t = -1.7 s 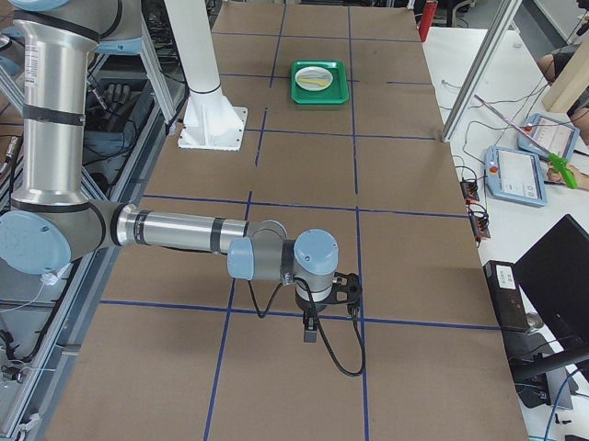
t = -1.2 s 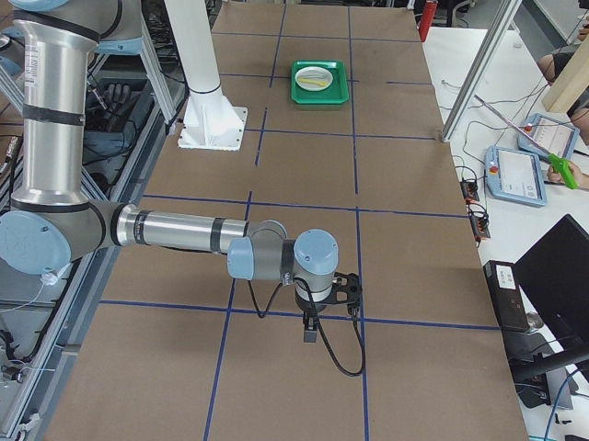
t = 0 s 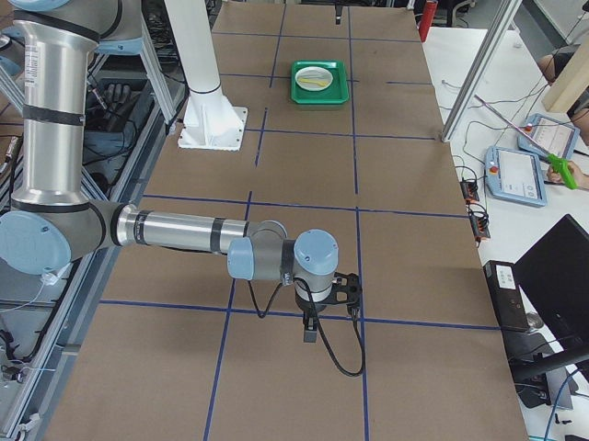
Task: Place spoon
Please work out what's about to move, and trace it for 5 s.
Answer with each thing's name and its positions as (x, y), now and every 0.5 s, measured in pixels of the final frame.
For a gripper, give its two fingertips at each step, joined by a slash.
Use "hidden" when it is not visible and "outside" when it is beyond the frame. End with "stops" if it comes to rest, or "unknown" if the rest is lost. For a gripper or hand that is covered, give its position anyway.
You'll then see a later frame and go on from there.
yellow spoon: (314, 82) (314, 82) (314, 82) (314, 82) (314, 82) (314, 81) (316, 77) (318, 73) (323, 62) (320, 71) (318, 82)
right gripper: (338, 25)/(338, 22) (329, 55)/(329, 52) (321, 76)/(321, 72) (318, 81)/(318, 78) (316, 84)/(316, 80) (315, 85)/(315, 81) (316, 80)/(316, 77) (318, 74)/(318, 72) (323, 63)/(323, 62) (320, 73)/(320, 71) (318, 84)/(318, 82)

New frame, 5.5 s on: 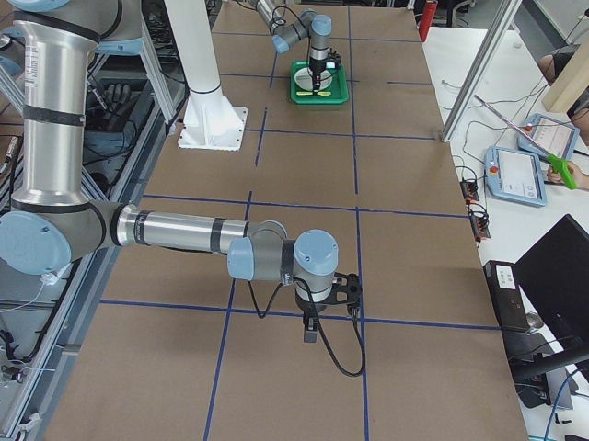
right gripper: (315, 95)/(315, 93) (315, 97)/(315, 94) (317, 94)/(317, 91) (325, 79)/(325, 76) (331, 68)/(331, 64) outside outside outside outside outside outside

